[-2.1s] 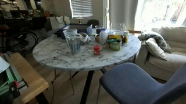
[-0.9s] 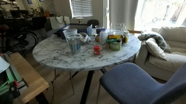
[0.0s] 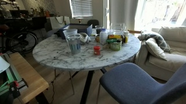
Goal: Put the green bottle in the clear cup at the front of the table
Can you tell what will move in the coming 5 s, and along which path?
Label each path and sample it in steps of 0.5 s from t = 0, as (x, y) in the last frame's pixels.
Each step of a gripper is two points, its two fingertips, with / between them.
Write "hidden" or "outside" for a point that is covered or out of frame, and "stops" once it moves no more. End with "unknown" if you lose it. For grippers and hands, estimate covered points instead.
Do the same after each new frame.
gripper: outside/(37, 1) (52, 7)/(43, 7) (52, 7)/(44, 7) (55, 9)/(47, 9) (62, 16)/(55, 15) (66, 19)/(59, 19) (67, 22)/(61, 21) (68, 24)/(63, 23) (67, 25)/(65, 24) stops

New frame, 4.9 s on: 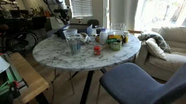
green bottle with red cap: (66, 28) (66, 28) (65, 23) (63, 14) (62, 10) (62, 12) (60, 14) (63, 15) (66, 20) (70, 27) (72, 33)
gripper: (68, 24)/(65, 24) (67, 24)/(65, 24) (66, 19)/(64, 19) (63, 7)/(61, 7) (62, 2)/(60, 2) (61, 3)/(60, 3) (60, 4)/(59, 4) (62, 5)/(61, 5) (67, 9)/(67, 9) (70, 17)/(71, 17) (72, 24)/(73, 24)

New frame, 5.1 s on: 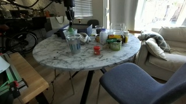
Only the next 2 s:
gripper: (71, 25)/(72, 25) (70, 27)/(72, 26) (68, 19)/(71, 19) (58, 12)/(58, 12) (55, 11)/(51, 12)

